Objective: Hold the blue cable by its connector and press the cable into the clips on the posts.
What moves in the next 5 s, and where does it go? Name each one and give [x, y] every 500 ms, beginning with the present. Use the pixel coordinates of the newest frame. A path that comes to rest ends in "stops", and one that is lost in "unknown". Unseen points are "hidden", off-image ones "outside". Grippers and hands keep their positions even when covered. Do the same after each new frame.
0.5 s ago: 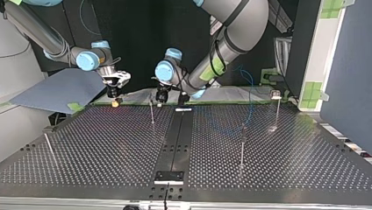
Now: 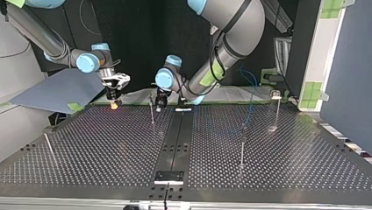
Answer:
robot's left gripper: [159, 111] [161, 114] [165, 114] [169, 110] [164, 112] [160, 99] [154, 95] stops

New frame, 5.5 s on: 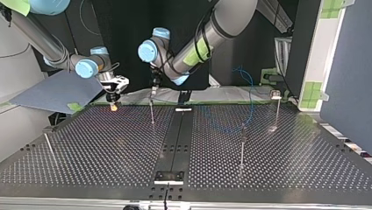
blue cable: [205, 106] [205, 107] [204, 107] [204, 107] [204, 107] [202, 107] [199, 107] [197, 108] [194, 109] stops
robot's left gripper: [155, 90] [158, 93] [161, 92] [162, 87] [166, 82] [172, 73] [184, 64] [196, 53] [204, 46] stops
robot's right gripper: [117, 105] [116, 105] [116, 105] [116, 105] [116, 105] [116, 104] [110, 108] [97, 114] [88, 120] stops

